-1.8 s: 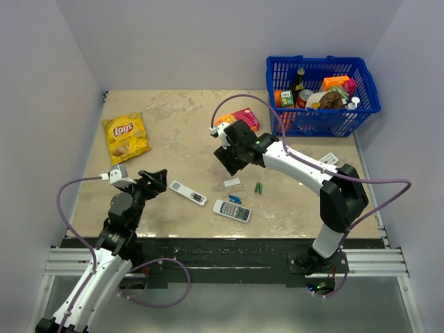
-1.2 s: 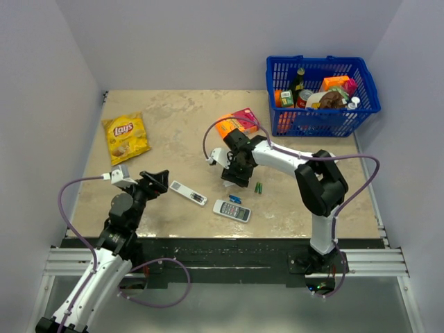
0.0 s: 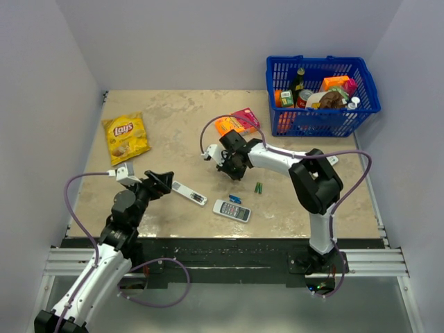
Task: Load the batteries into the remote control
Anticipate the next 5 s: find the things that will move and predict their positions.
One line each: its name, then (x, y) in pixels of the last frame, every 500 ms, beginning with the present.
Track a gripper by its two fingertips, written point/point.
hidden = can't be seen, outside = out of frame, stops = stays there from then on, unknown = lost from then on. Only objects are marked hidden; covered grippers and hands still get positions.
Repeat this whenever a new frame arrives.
robot's left gripper: (155, 178)/(172, 172) (158, 178)/(174, 173) (158, 178)/(174, 174) (159, 178)/(175, 174) (159, 178)/(175, 174) (159, 179)/(175, 174) (164, 174)/(180, 173) (177, 176)/(191, 179) (179, 177)/(193, 180) (180, 177)/(194, 181) (182, 179)/(196, 182)
robot's right gripper: (233, 178)/(233, 178) (229, 167)/(235, 161) (230, 160)/(236, 155) (227, 154)/(231, 151) (229, 155)/(231, 153) (229, 153)/(229, 153) (230, 155)/(230, 155) (229, 158)/(232, 156) (238, 160)/(242, 158) (234, 158)/(237, 157) (238, 160)/(238, 160)

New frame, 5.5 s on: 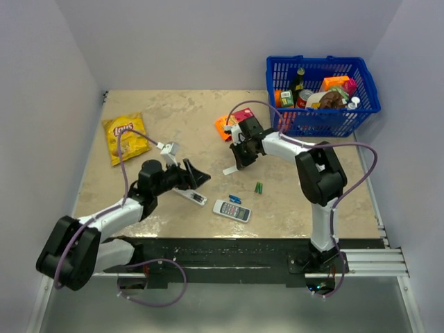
white battery cover: (230, 170) (230, 172) (230, 173) (230, 173) (230, 172) (230, 172) hidden hidden (217, 178) stops
robot's left gripper: (197, 175)/(209, 176) (213, 158)/(230, 163) (225, 163)/(237, 172) (230, 165)/(237, 173) (235, 165)/(241, 171) (234, 166)/(239, 172) (233, 168)/(237, 172) (233, 169)/(234, 170) (228, 176)/(228, 176) (222, 165)/(231, 170) (209, 169)/(215, 170)
robot's right gripper: (238, 167)/(238, 167) (246, 153)/(256, 148) (280, 146)/(303, 147) (293, 145)/(316, 148) (293, 145)/(316, 148) (293, 145)/(316, 148) (293, 145)/(316, 148) (288, 146)/(311, 148) (285, 147)/(308, 148) (276, 150)/(298, 148) (273, 150)/(295, 148)

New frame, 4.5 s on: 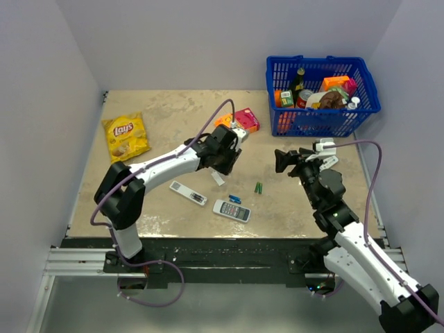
robot's left gripper: (224, 167)/(230, 170) (210, 169)/(216, 170) (209, 168)/(213, 167) (210, 171)/(213, 170) (213, 169)/(213, 169) (213, 171)/(213, 171) (212, 169)/(212, 169) (212, 169)/(212, 169) (215, 171)/(215, 171) (214, 173)/(214, 173) (216, 175)/(216, 175)
robot's right gripper: (276, 150)/(299, 148) (273, 150)/(296, 148) (272, 151)/(294, 148) (272, 151)/(294, 148) (272, 151)/(295, 148) (269, 152)/(290, 147) (254, 161)/(272, 152) (252, 163)/(269, 154) (246, 169)/(261, 157) (239, 176)/(254, 163) (240, 175)/(255, 163)

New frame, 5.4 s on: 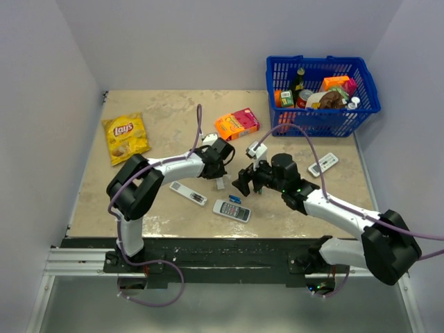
robot's left gripper: (218, 174)/(218, 174) (219, 171)/(219, 171) (223, 166)/(223, 166) (219, 169)/(220, 169) (211, 177)/(218, 177) (219, 174)/(223, 174) (224, 174)/(226, 174) (223, 177)/(225, 177) (222, 178)/(223, 179) (223, 176)/(223, 176) (211, 172)/(224, 175)
robot's right gripper: (232, 182)/(245, 169) (229, 184)/(241, 171) (225, 192)/(232, 180) (228, 182)/(236, 170) (237, 171)/(249, 162) stops

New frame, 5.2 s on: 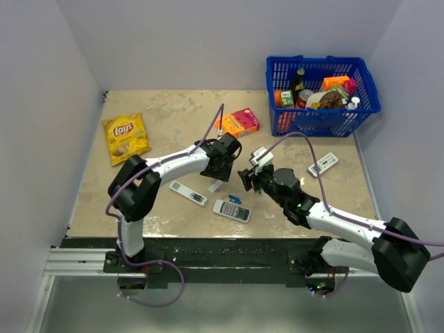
white battery cover: (216, 185) (216, 185) hidden hidden hidden (228, 194) (228, 194) (228, 194) (224, 188) (220, 180) (220, 180)
robot's left gripper: (209, 175)/(223, 179) (207, 181)/(219, 186) (206, 187)/(214, 191) (207, 188)/(215, 191) (209, 189)/(214, 191) (213, 190)/(213, 190) (203, 180)/(218, 184) (168, 161)/(194, 163) (141, 163)/(169, 162) (135, 165)/(163, 163) (134, 166)/(162, 163)
robot's right gripper: (238, 171)/(251, 162) (238, 171)/(251, 162) (238, 171)/(251, 161) (239, 170)/(251, 161) (238, 170)/(251, 161) (237, 170)/(249, 167) (235, 173)/(243, 169) (232, 188)/(235, 186) (228, 181)/(229, 180) (224, 172)/(229, 168) (227, 172)/(231, 170)

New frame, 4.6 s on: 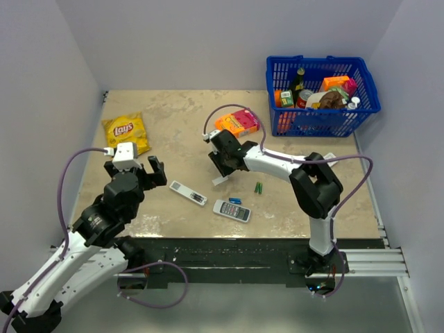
robot's right gripper: (223, 171)/(228, 167) (227, 174)/(231, 172) (226, 175)/(229, 173) (225, 177)/(227, 176) (225, 177)/(225, 177) (224, 172)/(224, 172) (219, 171)/(223, 168) (215, 190)/(219, 186) (214, 186)/(216, 185) (214, 188)/(215, 188) (223, 184)/(223, 184)

